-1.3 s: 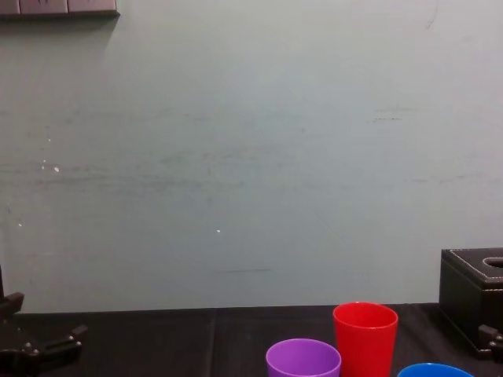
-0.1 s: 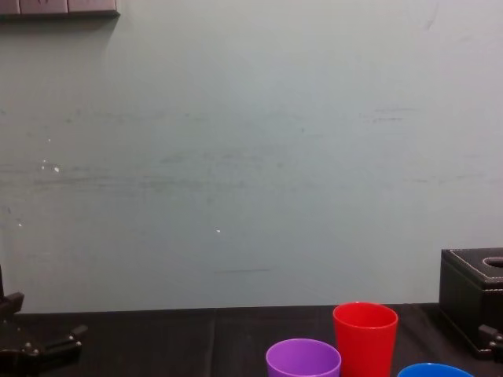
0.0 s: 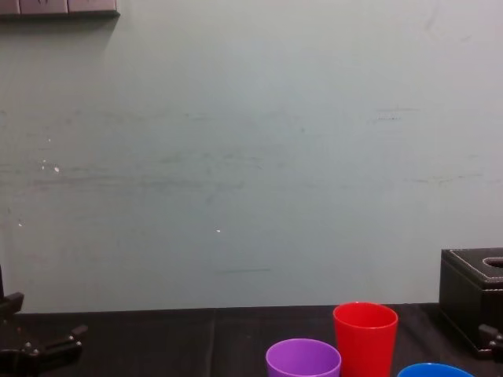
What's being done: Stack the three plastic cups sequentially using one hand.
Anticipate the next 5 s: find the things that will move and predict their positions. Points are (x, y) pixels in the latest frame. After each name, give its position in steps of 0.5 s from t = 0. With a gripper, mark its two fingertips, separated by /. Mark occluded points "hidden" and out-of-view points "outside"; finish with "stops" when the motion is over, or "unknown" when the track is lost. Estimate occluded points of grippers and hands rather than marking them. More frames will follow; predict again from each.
blue plastic cup: (435, 373) (435, 373) (435, 373) (435, 373) (435, 373) (435, 373) (435, 373) (434, 371) (411, 334) (387, 298) (367, 271)
right gripper: (482, 333)/(501, 312) outside outside outside (415, 375)/(469, 373) (403, 375)/(457, 375) (397, 375)/(449, 372) (399, 375)/(446, 371) (376, 332)/(422, 322) (353, 286)/(398, 274) (333, 252)/(377, 237)

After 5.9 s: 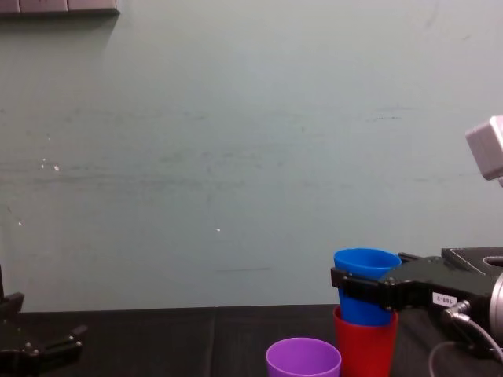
blue plastic cup: (366, 294) (365, 306) (365, 317) (364, 331) (365, 335) stops
right gripper: (333, 277)/(376, 260) (333, 291)/(376, 273) (332, 302)/(376, 282) (330, 305)/(376, 283) (333, 290)/(382, 268) (369, 300)/(419, 274) (386, 362)/(438, 346) (346, 375)/(402, 368) (302, 375)/(361, 365) (276, 375)/(334, 354) (267, 375)/(324, 347)

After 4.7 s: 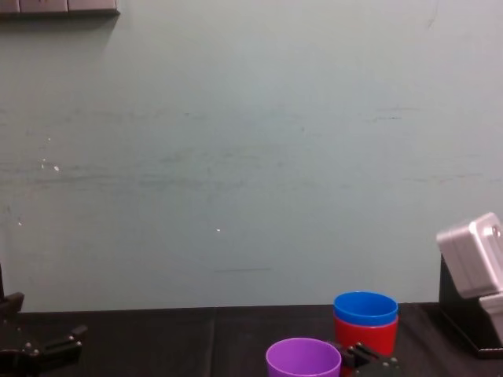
purple plastic cup: (303, 368) (303, 368) (303, 368) (303, 358) (309, 304) (343, 248) (369, 238) (369, 249) (364, 263) (362, 280) (362, 299)
right gripper: (269, 375)/(327, 350) (266, 375)/(323, 346) (266, 375)/(317, 344) (270, 361)/(315, 331) (278, 287)/(321, 264) (314, 220)/(353, 204) (342, 212)/(378, 198) (342, 226)/(378, 211) (338, 241)/(373, 224) (336, 259)/(370, 241) (336, 280)/(370, 261)

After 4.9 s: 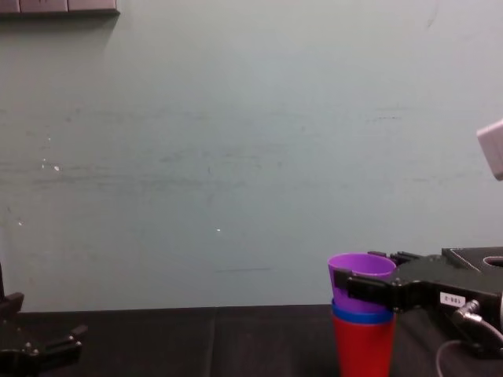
purple plastic cup: (362, 298) (364, 305) (366, 313) (366, 320) (365, 324) stops
right gripper: (336, 278)/(369, 260) (338, 286)/(372, 268) (340, 293)/(374, 275) (340, 299)/(378, 279) (343, 299)/(389, 275) (381, 334)/(434, 309) (406, 365)/(465, 340) (407, 371)/(466, 346) stops

